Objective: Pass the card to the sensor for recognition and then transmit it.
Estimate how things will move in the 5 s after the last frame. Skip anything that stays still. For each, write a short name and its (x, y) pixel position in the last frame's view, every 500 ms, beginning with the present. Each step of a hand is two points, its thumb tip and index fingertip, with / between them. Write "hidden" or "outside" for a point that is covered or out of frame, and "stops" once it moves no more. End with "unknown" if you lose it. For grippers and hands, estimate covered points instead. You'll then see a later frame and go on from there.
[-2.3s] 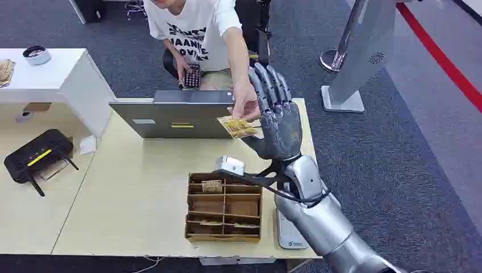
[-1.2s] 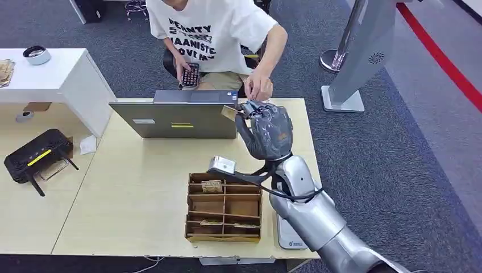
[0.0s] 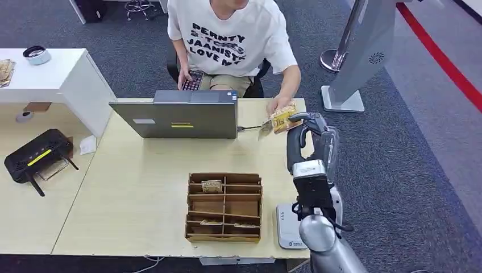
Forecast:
yellow card: (285, 119) (295, 125) (301, 129) (310, 150) (313, 172) (303, 186) (306, 186) (313, 183) (315, 189) (314, 200) (311, 204)
tan card: (266, 129) (251, 170) (248, 184) (242, 186) stops
robot hand: (294, 129)/(291, 118) (302, 135)/(300, 125) (308, 140)/(307, 129) (315, 163)/(314, 152) (316, 184)/(312, 175) (305, 198)/(299, 191) (307, 200)/(301, 194) (314, 199)/(307, 194) (316, 204)/(310, 202) (316, 214)/(310, 216) (313, 217)/(307, 222)
human hand on the left: (191, 79)/(182, 87) (190, 80)/(181, 88) (190, 81)/(181, 89) (190, 83)/(181, 90) (194, 77)/(185, 86) (194, 69)/(185, 79) (192, 65)/(184, 74) (189, 61)/(182, 70) (190, 59)/(183, 68) stops
human hand on the right: (270, 115)/(273, 120) (258, 162)/(256, 168) (257, 178)/(253, 184) (246, 183)/(247, 189) (256, 137)/(260, 144) (241, 74)/(240, 81) (221, 61)/(220, 69) (203, 60)/(203, 70) (196, 60)/(198, 71) (196, 61)/(201, 72) (196, 61)/(202, 73)

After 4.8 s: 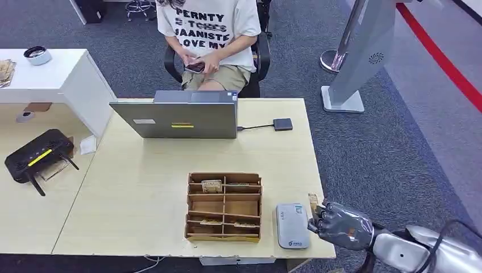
yellow card: (314, 207) (307, 201) (301, 195) (299, 194) (301, 196) (302, 198) (301, 203) (299, 208) (297, 214) (294, 215) (291, 216)
robot hand: (316, 219)/(310, 224) (309, 214)/(302, 218) (302, 209)/(295, 212) (301, 208)/(293, 211) (302, 209)/(294, 212) (303, 211)/(296, 214) (302, 216)/(295, 219) (300, 221)/(293, 225) (299, 227)/(292, 232) (296, 227)/(288, 232) (292, 227)/(285, 232)
human hand on the right: (196, 61)/(203, 73) (197, 60)/(201, 72) (199, 60)/(199, 70) (204, 62)/(203, 71) (210, 65)/(212, 74) (217, 69)/(220, 76) (217, 69)/(220, 77) (215, 69)/(218, 76) (213, 69)/(215, 76) (212, 61)/(214, 71) (210, 54)/(210, 65)

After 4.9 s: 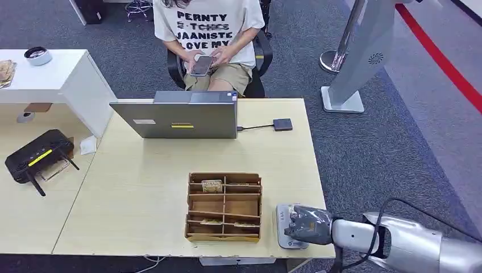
yellow card: (292, 216) (288, 216) (286, 216) (285, 216) (285, 216) (284, 213) (279, 193) (282, 157) (284, 130) (276, 107) (266, 84)
robot hand: (293, 227)/(285, 232) (289, 227)/(282, 232) (287, 228)/(280, 233) (286, 228)/(279, 233) (285, 228)/(279, 233) (284, 225)/(277, 229) (279, 205)/(271, 209) (280, 171)/(271, 173) (282, 144)/(274, 142) (268, 134)/(263, 115) (250, 128)/(249, 89)
human hand on the left: (201, 53)/(190, 71) (194, 52)/(179, 68) (186, 51)/(169, 63) (186, 51)/(169, 63) (192, 56)/(183, 69) (196, 61)/(188, 70) (192, 64)/(187, 73) (186, 54)/(178, 65) (185, 54)/(174, 66) stops
human hand on the right: (212, 54)/(212, 66) (203, 54)/(201, 64) (194, 51)/(191, 63) (196, 51)/(193, 63) (208, 55)/(205, 67) (216, 62)/(216, 71) (214, 69)/(216, 76) (205, 71)/(206, 77) (236, 76)/(243, 81) (251, 77)/(258, 82) (260, 76)/(265, 81)

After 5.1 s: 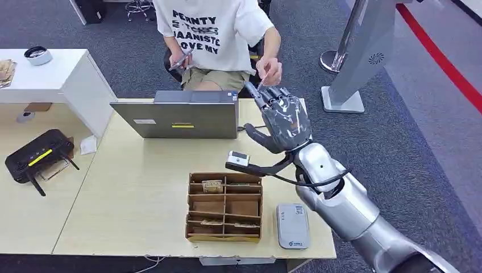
yellow card: (264, 80) (264, 101) (262, 107) stops
robot hand: (246, 127)/(246, 84) (237, 163)/(251, 102) (253, 214)/(234, 150) (243, 246)/(213, 191) (230, 263)/(205, 208) (224, 263)/(213, 195) (222, 252)/(218, 188) (224, 224)/(218, 189) (221, 219)/(216, 199) (220, 207)/(216, 190) (221, 196)/(219, 182)
human hand on the left: (186, 57)/(174, 67) (192, 60)/(184, 70) (195, 63)/(188, 73) (190, 62)/(183, 72) (186, 61)/(178, 71) (186, 61)/(177, 70) (189, 62)/(182, 71) (198, 68)/(194, 75) (192, 77)/(188, 81) (185, 69)/(178, 76) (181, 62)/(172, 71)
human hand on the right: (262, 75)/(266, 81) (261, 93)/(270, 98) (243, 86)/(249, 90) (226, 82)/(230, 87) (216, 80)/(220, 86) (217, 80)/(221, 85) (223, 78)/(226, 84) (236, 74)/(237, 80) (233, 75)/(234, 81) (218, 78)/(220, 84) (207, 80)/(209, 86)

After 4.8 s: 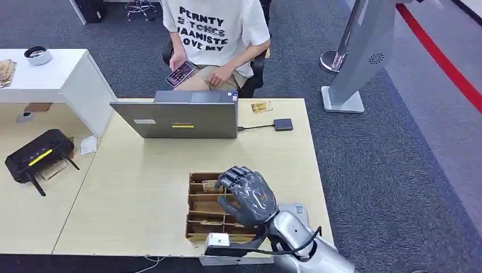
robot hand: (219, 199)/(216, 185) (224, 190)/(223, 178) (229, 185)/(228, 174) (231, 184)/(229, 172) (232, 181)/(228, 165) (231, 182)/(226, 163) (229, 184)/(224, 168) (230, 181)/(227, 164) (235, 178)/(230, 161) (236, 174)/(234, 167) (238, 173)/(235, 166)
human hand on the left: (182, 64)/(172, 72) (179, 60)/(170, 68) (180, 59)/(172, 67) (186, 63)/(179, 71) (189, 66)/(184, 74) (192, 69)/(187, 76) (192, 73)/(188, 79) (190, 73)/(185, 79) (182, 66)/(175, 74) (178, 63)/(170, 71) (184, 67)/(178, 75)
human hand on the right: (209, 80)/(212, 86) (203, 80)/(206, 87) (202, 81)/(205, 88) (212, 81)/(214, 88) (221, 81)/(224, 87) (229, 79)/(232, 86) (233, 76)/(236, 82) (232, 78)/(234, 84) (218, 79)/(221, 86) (212, 79)/(215, 86) (222, 78)/(225, 85)

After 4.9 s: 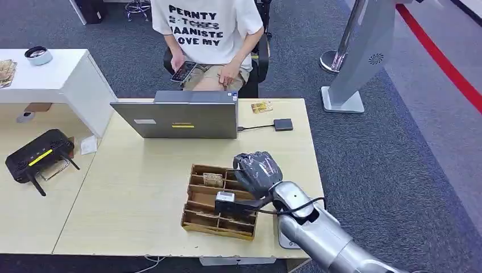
robot hand: (237, 173)/(235, 166) (239, 172)/(236, 166) (239, 164)/(236, 158) (236, 183)/(234, 167) (234, 201)/(232, 175) (237, 218)/(237, 210) (237, 229)/(237, 222) (235, 229)/(233, 219) (233, 230)/(229, 217) (229, 232)/(224, 218) (226, 234)/(221, 221)
human hand on the left: (182, 66)/(175, 74) (191, 73)/(187, 79) (192, 73)/(187, 79) (185, 68)/(178, 75) (177, 63)/(169, 70) (183, 64)/(176, 73) (192, 73)/(188, 79) (187, 69)/(181, 76) (182, 65)/(175, 72) (179, 62)/(171, 69) (183, 64)/(175, 71)
human hand on the right: (219, 78)/(222, 85) (232, 76)/(234, 83) (230, 78)/(233, 84) (220, 78)/(223, 84) (210, 78)/(213, 84) (220, 78)/(223, 85) (233, 75)/(236, 82) (225, 78)/(228, 84) (218, 80)/(221, 86) (214, 81)/(217, 87) (218, 79)/(221, 86)

